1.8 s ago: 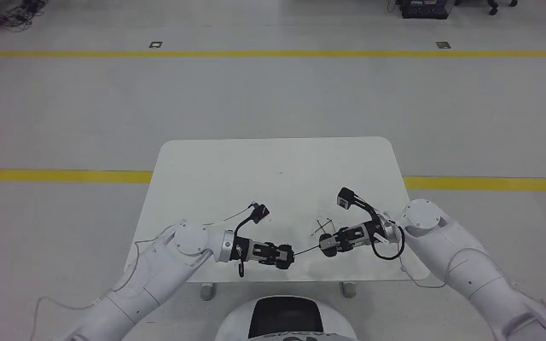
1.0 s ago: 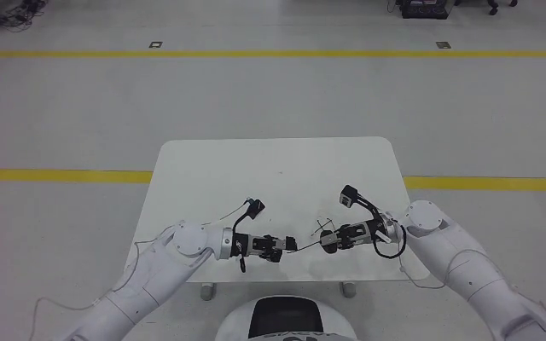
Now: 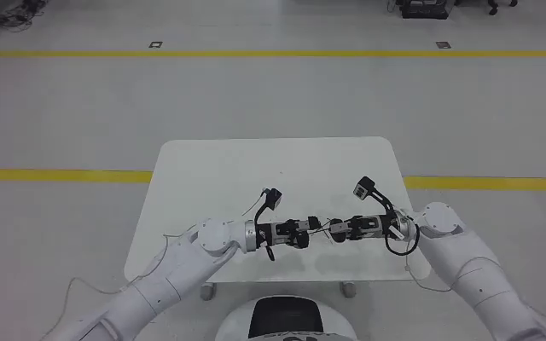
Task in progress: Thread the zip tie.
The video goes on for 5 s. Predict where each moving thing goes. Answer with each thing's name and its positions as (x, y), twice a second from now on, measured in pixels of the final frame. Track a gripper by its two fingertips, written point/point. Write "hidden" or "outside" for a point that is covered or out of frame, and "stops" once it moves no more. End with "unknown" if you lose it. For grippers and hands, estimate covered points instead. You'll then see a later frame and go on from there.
black zip tie: (314, 232) (312, 230) (310, 228) (308, 230) (307, 232) (306, 233) (305, 234) stops
robot's left gripper: (307, 237)/(318, 223) (308, 236)/(315, 219) (302, 233)/(305, 213) (305, 236)/(310, 216) (308, 240)/(312, 219) (308, 242)/(312, 220) (313, 241)/(316, 225) (316, 238)/(318, 230) stops
robot's right gripper: (328, 230)/(328, 230) (327, 224)/(327, 224) (324, 226)/(324, 226) (323, 228)/(323, 228) (321, 230)/(321, 230) (322, 231)/(322, 232) (319, 232)/(319, 233) stops

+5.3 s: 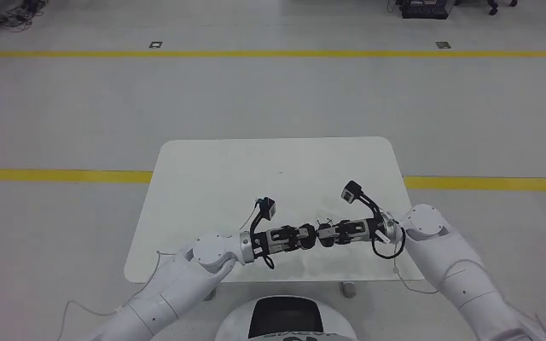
black zip tie: (302, 236) (302, 236) (302, 236) (299, 235) (286, 231) (275, 227) (275, 228) (278, 233) (282, 238) stops
robot's left gripper: (315, 233)/(316, 231) (315, 233)/(316, 233) (316, 233)/(316, 233) (320, 236)/(320, 236) (309, 227)/(309, 227) (286, 220)/(286, 220) (288, 222)/(288, 222) (291, 224)/(291, 224) (297, 233)/(297, 233) stops
robot's right gripper: (317, 235)/(317, 236) (317, 236)/(317, 236) (317, 236)/(317, 236) (334, 224)/(327, 238) (336, 224)/(328, 238) (336, 224)/(328, 238) (321, 218)/(344, 220) (320, 220)/(346, 220) (311, 222)/(344, 220) (311, 225)/(346, 218) (305, 227)/(339, 212)

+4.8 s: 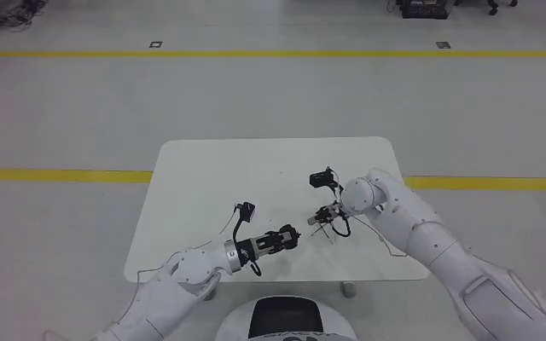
robot's right gripper: (307, 223)/(342, 212) (306, 228)/(340, 212) (308, 235)/(341, 214) (308, 236)/(340, 215) (317, 231)/(332, 222) (318, 230)/(329, 224) (319, 231)/(327, 226) (320, 234)/(327, 229) (320, 233)/(326, 230) (322, 233)/(326, 231) (324, 229)/(324, 229)

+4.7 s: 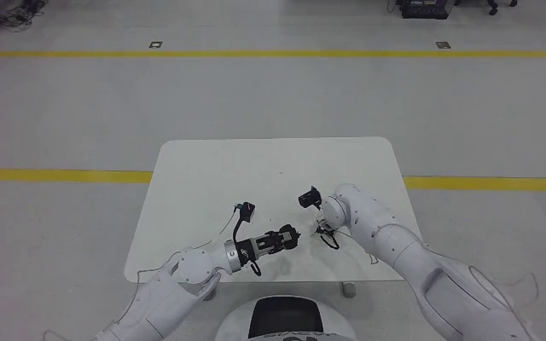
black zip tie: (324, 232) (325, 228) (327, 225) (325, 224) (321, 226) (321, 224) (319, 218) (316, 215) (314, 212) (309, 213) (303, 215)
robot's right gripper: (324, 231)/(324, 231) (323, 227)/(324, 227) (326, 225)/(327, 225) (326, 223)/(326, 223) (319, 225)/(320, 225) (320, 223)/(321, 222) (317, 217)/(317, 217) (314, 213)/(314, 213) (313, 212)/(313, 212) (309, 213)/(309, 213) (302, 214)/(302, 214)

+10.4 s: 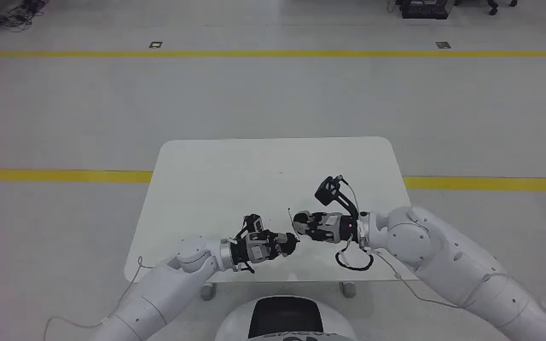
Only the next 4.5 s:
black zip tie: (282, 244) (282, 244) (282, 244) (282, 244) (282, 244) (282, 244) (279, 241) (277, 237) (276, 233) (275, 229)
black zip tie: (293, 226) (295, 230) (297, 232) (298, 233) (300, 234) (301, 235) (297, 232) (292, 227) (290, 222) (288, 218)
robot's left gripper: (296, 240)/(296, 239) (296, 240)/(296, 239) (296, 240)/(296, 239) (296, 240)/(296, 239) (296, 240)/(296, 239) (296, 240)/(296, 239) (296, 238)/(296, 237) (284, 232)/(283, 232) (282, 230)/(281, 229) (287, 225)/(287, 224)
robot's right gripper: (292, 225)/(292, 225) (295, 227)/(295, 227) (297, 231)/(297, 230) (300, 233)/(300, 233) (300, 234)/(300, 234) (304, 239)/(321, 213) (304, 240)/(323, 213) (303, 237)/(316, 213) (307, 235)/(316, 215) (322, 219)/(315, 219)

